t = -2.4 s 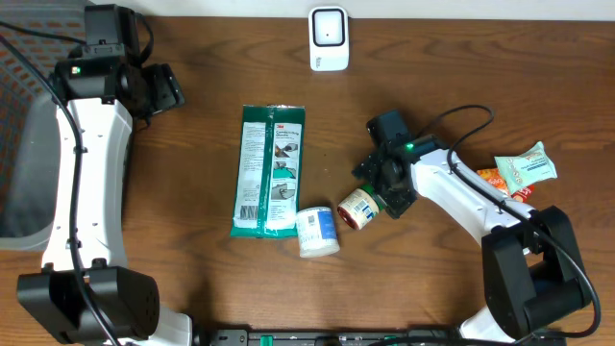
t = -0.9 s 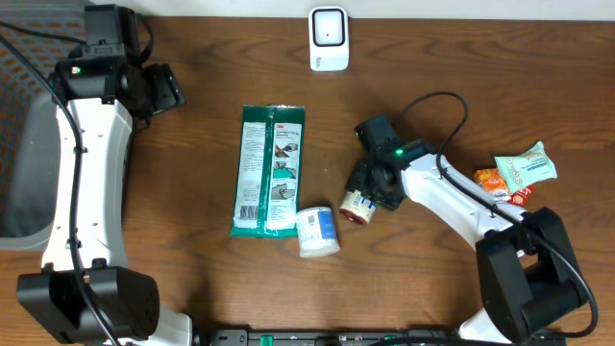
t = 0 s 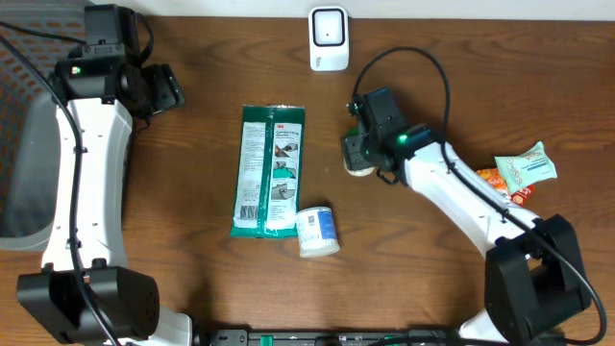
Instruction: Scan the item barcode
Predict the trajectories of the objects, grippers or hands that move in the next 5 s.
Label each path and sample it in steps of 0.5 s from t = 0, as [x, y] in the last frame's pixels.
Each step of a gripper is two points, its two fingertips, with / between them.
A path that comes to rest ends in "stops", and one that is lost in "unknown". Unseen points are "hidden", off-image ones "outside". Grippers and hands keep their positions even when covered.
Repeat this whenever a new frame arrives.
jar with green lid: [360, 154] [363, 176] [363, 177] [363, 177] [363, 177] [363, 177] [363, 177] hidden hidden hidden hidden
robot's right gripper: [346, 152]/[371, 145] [343, 173]/[377, 161] [344, 151]/[390, 141] [354, 139]/[405, 138] [336, 157]/[383, 154] [339, 172]/[383, 170] [343, 180]/[380, 180] [350, 176]/[374, 175] [345, 109]/[372, 107] [349, 81]/[380, 75] [341, 31]/[372, 27]

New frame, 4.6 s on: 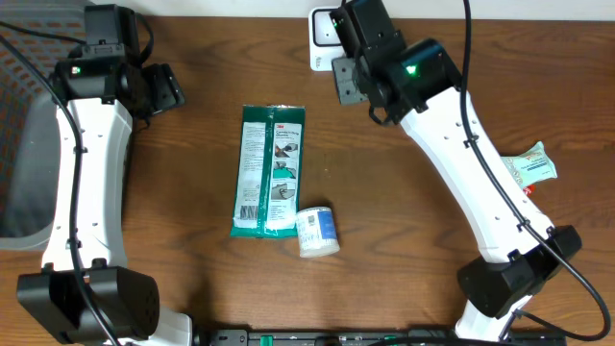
robot's right gripper: [347, 74]/[378, 68] [336, 22]/[367, 19] outside [322, 7]/[347, 3] [334, 25]/[357, 20] [325, 23]/[349, 17] [326, 21]/[350, 17] [327, 20]/[350, 18] [322, 14]/[347, 8] [376, 50]/[407, 39] [415, 121]/[444, 112]

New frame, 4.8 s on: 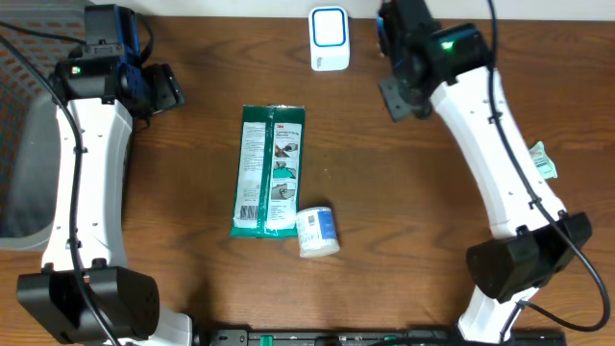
jar with green lid: hidden [456, 128] [486, 143] [492, 147] [494, 146] [494, 146] hidden [494, 146] stops
robot's left gripper: [125, 105]/[167, 91] [125, 105]/[167, 91] [125, 105]/[167, 91] [125, 105]/[167, 91] [125, 105]/[167, 91] [125, 105]/[167, 91] [125, 105]/[167, 91] [125, 105]/[167, 91] [147, 111]/[173, 102] [191, 153]/[192, 152] [214, 174]/[216, 173]
robot's right gripper: [399, 107]/[428, 96] [443, 133]/[470, 130] [470, 148]/[500, 151] [469, 150]/[515, 156] [474, 112]/[526, 116] [373, 108]/[416, 106] [308, 114]/[351, 108] [289, 148]/[321, 147] [286, 173]/[314, 173] stops

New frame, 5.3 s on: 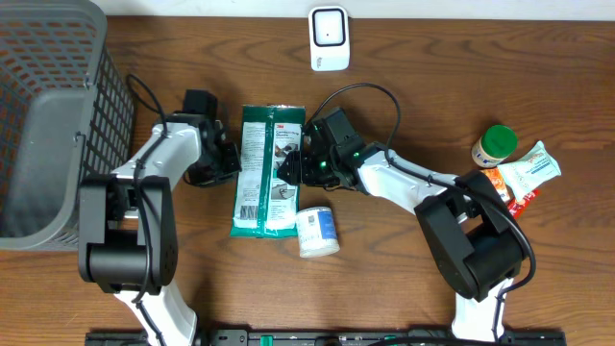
green 3M glove packet: [269, 171] [273, 168] [283, 167] [321, 169] [348, 163] [366, 152] [372, 80] [335, 12] [326, 16] [299, 27] [278, 33]
white tub with blue label: [317, 232] [332, 229] [347, 227] [361, 225] [371, 223] [379, 221] [385, 219] stops
robot's left gripper: [227, 178]/[230, 178] [239, 177]/[244, 176] [225, 172]/[247, 167] [187, 139]/[214, 129] [182, 138]/[216, 125] stops
robot's right gripper: [277, 175]/[298, 177] [279, 176]/[286, 176] [287, 171]/[287, 171] [329, 167]/[329, 167] [353, 187]/[353, 187] [372, 171]/[372, 171] [382, 100]/[382, 100] [357, 34]/[357, 34] [320, 3]/[320, 3] [293, 37]/[293, 37] [286, 38]/[286, 38]

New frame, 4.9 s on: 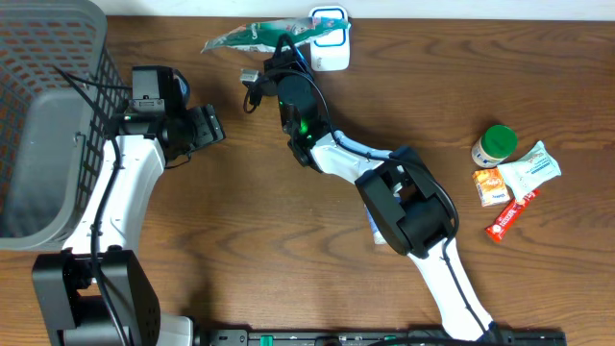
green 3M glove packet: [277, 35] [284, 25] [290, 16] [300, 9] [336, 8] hidden [527, 79] [545, 166] [566, 192] [567, 183] [567, 178]
robot's right gripper: [286, 39]/[286, 39] [292, 33]/[292, 33] [300, 12]/[300, 12] [309, 19]/[309, 19] [321, 1]/[321, 1] outside [545, 90]/[545, 90] [534, 148]/[580, 165] [511, 132]/[555, 155] [441, 160]/[476, 174] [375, 213]/[411, 211]

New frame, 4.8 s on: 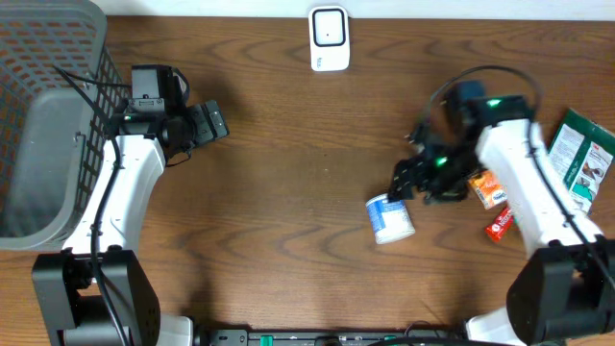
white tub with blue label: [389, 218] [380, 220] [369, 222] [347, 226] [333, 228] [322, 231] [315, 232] [332, 228] [352, 225] [361, 223] [365, 221]
robot's left gripper: [178, 135]/[219, 120] [189, 127]/[231, 117] [217, 127]/[257, 124] [242, 137]/[283, 139] [243, 150]/[284, 152] [244, 144]/[284, 149] [241, 141]/[282, 146] stops
robot's right gripper: [389, 200]/[422, 202] [363, 226]/[404, 218] [344, 225]/[382, 213] [330, 226]/[368, 213] [320, 238]/[361, 230] [304, 236]/[344, 226] [299, 234]/[340, 227] [316, 226]/[355, 223] [332, 227]/[371, 222] [334, 219]/[374, 211] [342, 219]/[383, 209]

